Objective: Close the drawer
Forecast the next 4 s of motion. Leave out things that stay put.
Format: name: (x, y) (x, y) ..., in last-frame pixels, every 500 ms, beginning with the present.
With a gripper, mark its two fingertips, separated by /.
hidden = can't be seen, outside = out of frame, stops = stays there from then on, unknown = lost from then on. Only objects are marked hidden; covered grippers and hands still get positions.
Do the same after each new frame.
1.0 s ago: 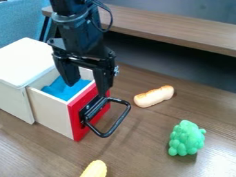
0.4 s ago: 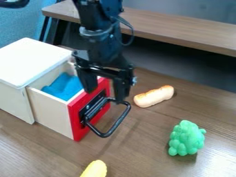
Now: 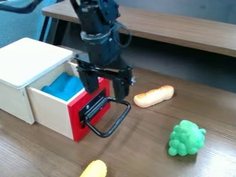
wooden drawer with red front and black handle: (69, 100) (69, 100) (69, 100) (67, 99) (53, 93) (37, 86) (33, 84) stops
black robot gripper: (91, 92)/(120, 101) (97, 106)/(124, 114) (96, 109)/(123, 118) (90, 107)/(116, 115) (74, 100)/(99, 107) (53, 93)/(78, 102) (47, 88)/(70, 101) (59, 96)/(83, 110) (83, 96)/(107, 106)

